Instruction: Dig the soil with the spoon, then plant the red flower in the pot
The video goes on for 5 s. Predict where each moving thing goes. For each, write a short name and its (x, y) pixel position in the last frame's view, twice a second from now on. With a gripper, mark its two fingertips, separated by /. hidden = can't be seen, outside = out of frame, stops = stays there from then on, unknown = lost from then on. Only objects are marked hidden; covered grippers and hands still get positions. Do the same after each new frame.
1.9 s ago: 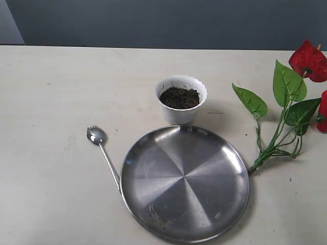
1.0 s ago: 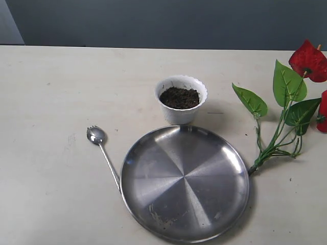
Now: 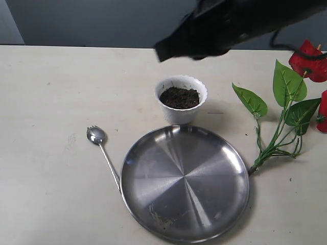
metal spoon: (106, 156) (106, 156) (106, 156) (106, 157) (105, 157) (96, 163) (75, 139) (145, 32) (163, 47) (181, 62) (195, 77)
robot's right gripper: (171, 48)/(171, 48) (104, 137)/(119, 126) (98, 149)/(113, 138) (96, 165)/(110, 153) (100, 167)/(110, 159) (96, 168)/(98, 167) (72, 146)/(74, 145) (141, 40)/(142, 38) (189, 15)/(189, 13) (236, 60)/(235, 58) (223, 58)/(222, 56)

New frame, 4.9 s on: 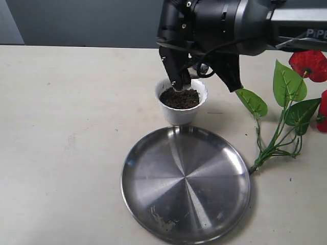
metal spoon: (195, 75) (192, 85) (196, 80) (199, 75) (202, 70) (196, 69) (193, 68) (209, 69) (221, 81) (210, 129) (200, 159)
robot's right gripper: (229, 54)/(228, 53) (211, 79)/(210, 77) (208, 73)/(207, 72) (205, 83)/(204, 81) (205, 70)/(204, 69) (206, 83)/(205, 81) (222, 48)/(222, 46) (205, 68)/(205, 67) (218, 83)/(218, 81) (196, 110)/(196, 109) (201, 184)/(202, 182)

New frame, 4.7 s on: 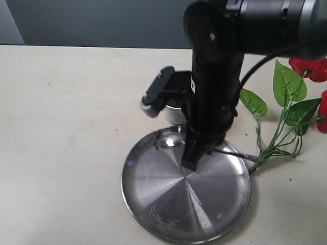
metal spoon: (206, 149) (196, 166) (185, 183) (182, 186) stops
robot's right gripper: (202, 146)/(202, 144) (185, 178)/(186, 176) (186, 185)/(187, 183) (180, 186)/(184, 179) (189, 129)/(200, 119) (269, 120)/(287, 117) (290, 124)/(306, 129) (266, 126)/(291, 134) (256, 139)/(280, 147) (264, 135)/(288, 141) (271, 129)/(296, 139)

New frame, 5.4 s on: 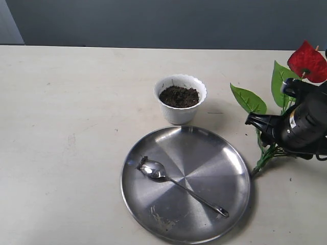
red flower with green leaves: (287, 104) (277, 106) (255, 102) (256, 73) (259, 28) (282, 1) (279, 0) (246, 0) (198, 4) (187, 5) (166, 5)
robot's right gripper: (264, 142)/(289, 151) (262, 148)/(275, 153) (264, 147)/(267, 148) (281, 114)/(284, 115) (302, 51)/(304, 52) outside outside outside (223, 4)/(223, 4) (217, 46)/(218, 46) (198, 25)/(199, 25)

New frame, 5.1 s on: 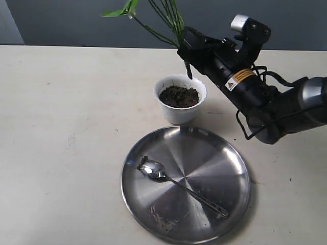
red flower with green leaves: (158, 5) (152, 17) (149, 22) (146, 27) (160, 23) (161, 24) (152, 34) (140, 44) (127, 52) (118, 54) (126, 50)
robot's right gripper: (189, 30)/(190, 31) (181, 52)/(181, 53) (179, 62)/(180, 62) (176, 64)/(176, 64) (188, 61)/(189, 61) (191, 62)/(192, 62) (186, 71)/(186, 71) (182, 73)/(183, 73) (178, 74)/(184, 75) (181, 81)/(181, 81) (179, 85)/(179, 85)

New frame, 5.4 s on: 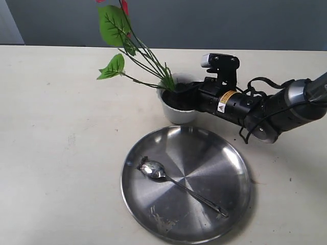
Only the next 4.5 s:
red flower with green leaves: (132, 46) (120, 48) (135, 39) (160, 39) (182, 39) (178, 43) stops
robot's right gripper: (180, 89)/(180, 89) (170, 87)/(170, 87) (176, 91)/(176, 91) (183, 96)/(183, 96) (187, 99)/(187, 99) (189, 83)/(189, 83) (239, 41)/(239, 41) outside outside outside

